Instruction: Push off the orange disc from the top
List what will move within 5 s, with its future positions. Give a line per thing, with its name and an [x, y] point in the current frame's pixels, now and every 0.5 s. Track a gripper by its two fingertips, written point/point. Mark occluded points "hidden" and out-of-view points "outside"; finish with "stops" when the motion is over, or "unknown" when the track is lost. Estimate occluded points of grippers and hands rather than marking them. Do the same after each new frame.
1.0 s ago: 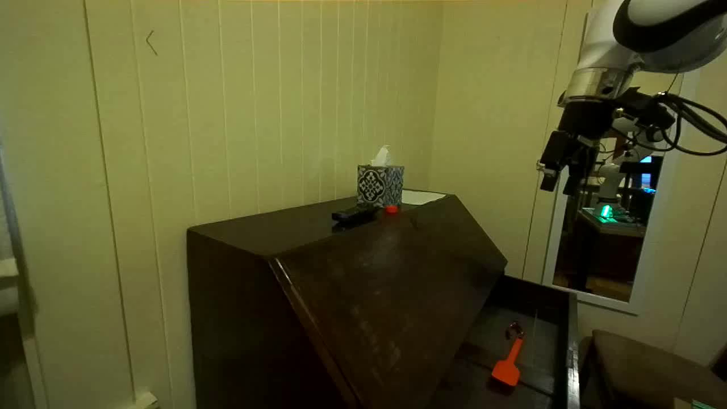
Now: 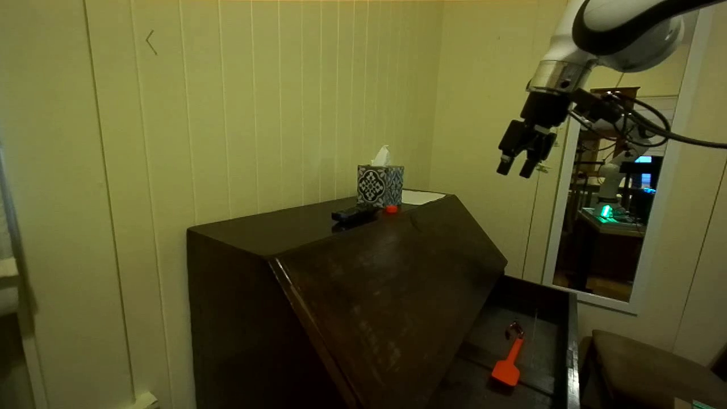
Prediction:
orange disc: [391, 209] [391, 209] [391, 209] [391, 209] [391, 209] [391, 209] [391, 209] [391, 209] [393, 210] [403, 215] [482, 351]
gripper: [525, 177]/[504, 175] [466, 163]/[451, 164] [431, 164]/[427, 164] [426, 165]/[426, 165] [403, 175]/[403, 175] [389, 184]/[389, 184] [384, 196]/[384, 196] [384, 206]/[384, 206] [386, 208]/[386, 209] [394, 212]/[394, 212] [401, 213]/[401, 213]

